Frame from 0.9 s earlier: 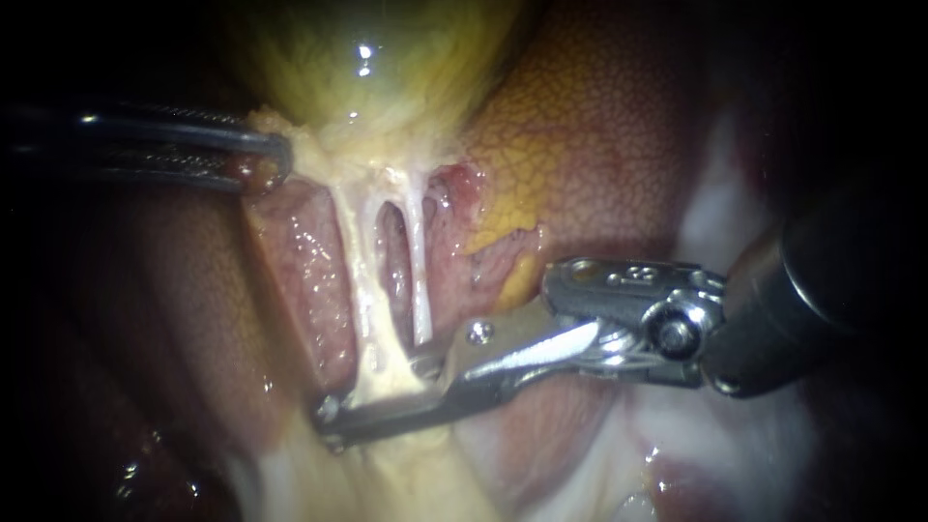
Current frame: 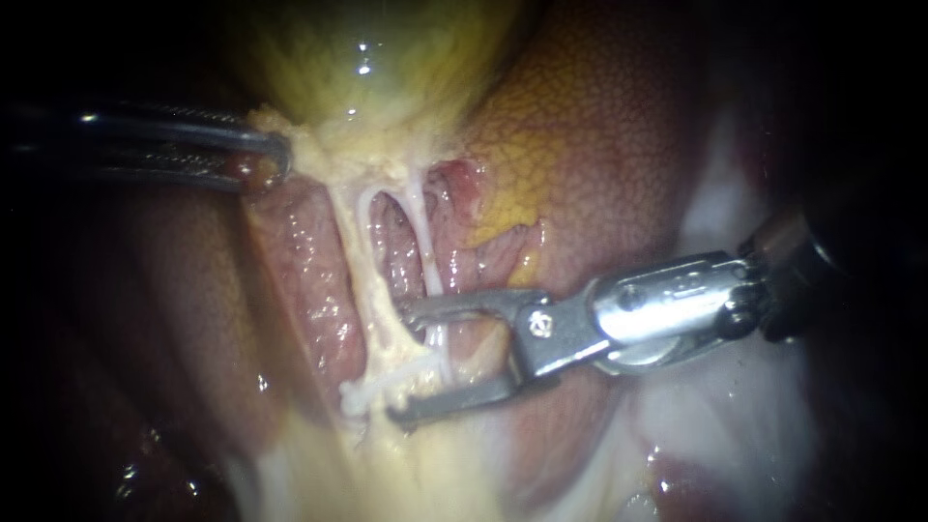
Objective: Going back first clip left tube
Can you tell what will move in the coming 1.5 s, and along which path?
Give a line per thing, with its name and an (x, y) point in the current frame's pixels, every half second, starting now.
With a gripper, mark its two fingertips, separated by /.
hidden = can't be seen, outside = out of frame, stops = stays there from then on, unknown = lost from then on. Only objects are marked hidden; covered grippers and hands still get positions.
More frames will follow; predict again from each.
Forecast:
white surgical clip: (389, 383) (387, 381) (389, 381) (415, 397)
green-yellow gallbladder: (377, 70) (377, 70) (377, 73) (402, 81)
thick cream tube (cystic duct): (367, 281) (367, 281) (368, 284) (410, 302)
thin white tube (cystic artery): (431, 267) (423, 267) (425, 270) (461, 287)
left gripper: (289, 146)/(278, 175) (287, 146)/(277, 175) (291, 151)/(281, 180) (361, 171)/(349, 199)
right gripper: (397, 312)/(390, 416) (541, 270)/(551, 391) (563, 249)/(571, 371) (577, 245)/(584, 364)

